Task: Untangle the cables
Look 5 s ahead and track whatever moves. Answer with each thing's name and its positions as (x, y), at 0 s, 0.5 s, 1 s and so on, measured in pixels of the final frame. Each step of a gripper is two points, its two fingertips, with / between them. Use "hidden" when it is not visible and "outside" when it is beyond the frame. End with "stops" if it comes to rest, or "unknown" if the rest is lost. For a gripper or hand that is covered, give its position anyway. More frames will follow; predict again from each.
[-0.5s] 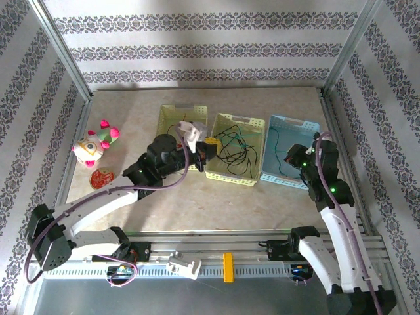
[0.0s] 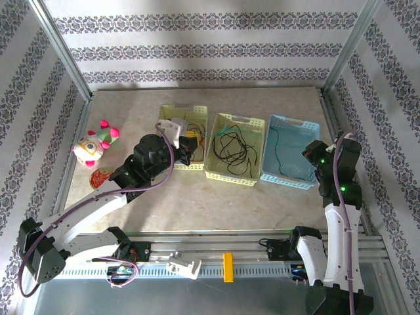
green cable: (220, 133) (243, 140) (265, 146) (288, 153) (288, 153) (288, 153) (288, 153) (287, 153) (286, 153) (286, 154) (286, 158)
robot's left gripper: (197, 135)/(197, 135) (166, 130)/(166, 130) (171, 132)/(171, 132) (190, 139)/(190, 139) (204, 142)/(204, 142) (214, 147)/(214, 147) (218, 147)/(218, 147) (207, 142)/(219, 146) (192, 143)/(208, 145) stops
robot's right gripper: (312, 144)/(312, 144) (319, 143)/(319, 143) (316, 153)/(316, 154) (312, 155)/(321, 172) (280, 147)/(292, 158) (231, 147)/(241, 150) (236, 143)/(236, 143) (276, 146)/(276, 146) (302, 164)/(302, 164) (298, 165)/(298, 166) (295, 158)/(302, 169)

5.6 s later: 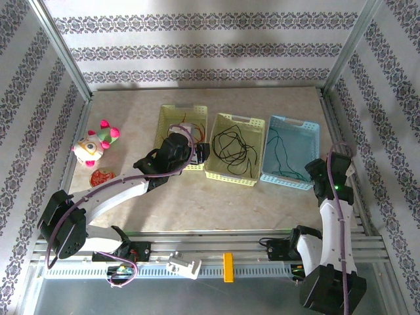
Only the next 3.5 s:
yellow-green plastic basket: (182, 137) (181, 137) (175, 137) (173, 136) (176, 135) stops
yellow-green plastic basket: (235, 149) (234, 148) (227, 144) (226, 143) (228, 142) stops
blue plastic basket: (291, 152) (288, 146) (277, 128) (275, 124) (276, 121) stops
black cable: (234, 150) (232, 149) (225, 145) (223, 144) (225, 143) stops
green cable: (282, 160) (279, 154) (267, 134) (265, 131) (267, 128) stops
green cable: (285, 159) (282, 153) (268, 134) (266, 130) (267, 128) stops
robot's left gripper: (188, 143)/(206, 145) (187, 144)/(205, 147) (178, 142)/(198, 144) (124, 141)/(149, 133) (112, 158)/(134, 157) (118, 149)/(141, 148) (121, 148)/(143, 147) (121, 148)/(144, 147)
robot's right gripper: (314, 166)/(323, 180) (294, 169)/(302, 181) (279, 141)/(290, 151) (290, 139)/(310, 151) (283, 149)/(306, 155) (277, 144)/(299, 147) stops

